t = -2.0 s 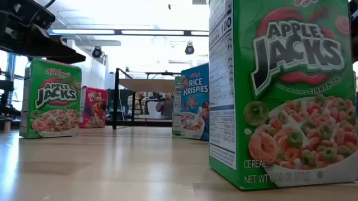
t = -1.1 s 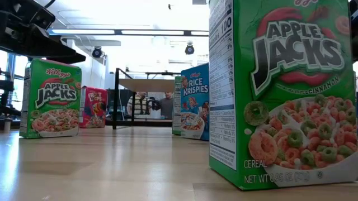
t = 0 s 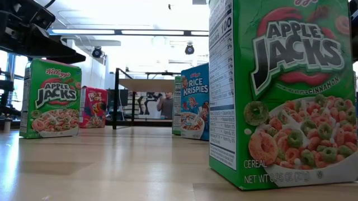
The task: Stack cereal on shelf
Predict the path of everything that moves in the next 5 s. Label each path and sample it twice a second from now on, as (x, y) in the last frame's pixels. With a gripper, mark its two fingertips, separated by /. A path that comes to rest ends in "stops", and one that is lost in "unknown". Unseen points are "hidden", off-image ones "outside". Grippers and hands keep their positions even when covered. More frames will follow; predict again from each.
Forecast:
robot's right gripper: (285, 56)/(273, 71) (285, 56)/(273, 71) (285, 56)/(273, 71) (284, 56)/(273, 71) (280, 45)/(271, 63) outside/(286, 8) outside outside outside/(233, 10) (212, 2)/(224, 21) (194, 21)/(210, 37)

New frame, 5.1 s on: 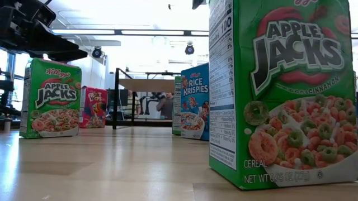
blue Rice Krispies cereal box: (201, 102) (201, 102) (201, 102) (201, 102) (201, 102) (201, 97) (201, 72) (201, 36) (208, 25) (220, 34) (225, 34)
robot's left gripper: (88, 55)/(80, 49) (88, 55)/(80, 49) (88, 55)/(80, 50) (88, 55)/(80, 50) (88, 55)/(80, 49) (88, 55)/(80, 50) (88, 55)/(80, 50) (88, 55)/(80, 50) (90, 58)/(85, 53) stops
robot's right gripper: (193, 27)/(209, 43) (189, 54)/(206, 65) (192, 72)/(210, 80) (193, 85)/(211, 91) (193, 86)/(210, 91) (198, 87)/(207, 90) (202, 54)/(211, 61) (207, 19)/(214, 29) (213, 19)/(216, 26) (221, 34)/(222, 36) (223, 38)/(224, 38)

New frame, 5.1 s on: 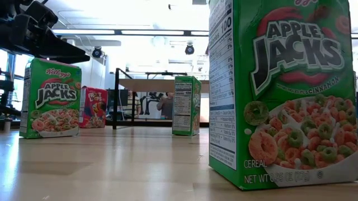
robot's right gripper: (224, 39)/(225, 38) (224, 32)/(224, 31) (225, 49)/(224, 49) (226, 56)/(224, 57) (225, 61)/(223, 62) (225, 62)/(223, 63) (224, 63)/(222, 65) (224, 63)/(221, 65) (225, 53)/(223, 55) (227, 27)/(225, 33) outside/(229, 10)

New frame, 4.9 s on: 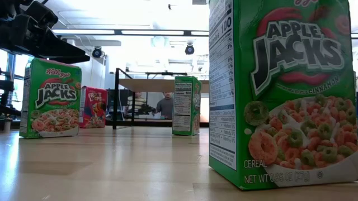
robot's left gripper: (91, 59)/(86, 54) (91, 59)/(86, 54) (91, 59)/(86, 54) (91, 58)/(86, 54) (94, 30)/(91, 17) outside outside outside outside outside outside
robot's right gripper: (233, 2)/(229, 14) (231, 2)/(231, 14) outside/(223, 5) outside outside outside outside outside outside/(220, 1) outside/(220, 1) outside/(229, 7)

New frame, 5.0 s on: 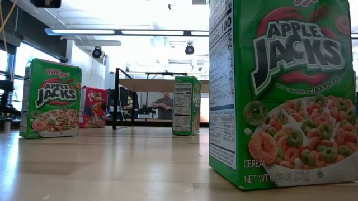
robot's left gripper: outside (62, 22)/(68, 7) (60, 35)/(66, 22) (57, 55)/(64, 49) (58, 59)/(65, 53) (65, 58)/(72, 52) (57, 57)/(65, 49) (55, 62)/(64, 53) (57, 65)/(66, 57) (55, 77)/(63, 73) (53, 80)/(59, 77)

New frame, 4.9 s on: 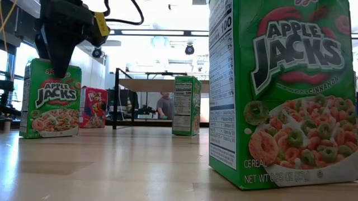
green Apple Jacks cereal box: (51, 99) (50, 98) (73, 68) (106, 47) (125, 37) (138, 37) (145, 42) (149, 49) (147, 55) (144, 56) (142, 57)
robot's left gripper: (54, 80)/(61, 77) (51, 79)/(53, 76) (75, 54)/(73, 47) (104, 35)/(102, 30) (121, 29)/(119, 28) (137, 27)/(137, 29) (138, 31)/(138, 32) (143, 43)/(143, 44) (142, 45)/(141, 46) (140, 46)/(139, 47) (138, 48)/(137, 49)
robot's right gripper: outside/(228, 7) outside/(228, 7) outside/(228, 7) outside/(228, 7) outside/(229, 9) outside/(227, 10) outside/(211, 8) (205, 6)/(205, 17) stops

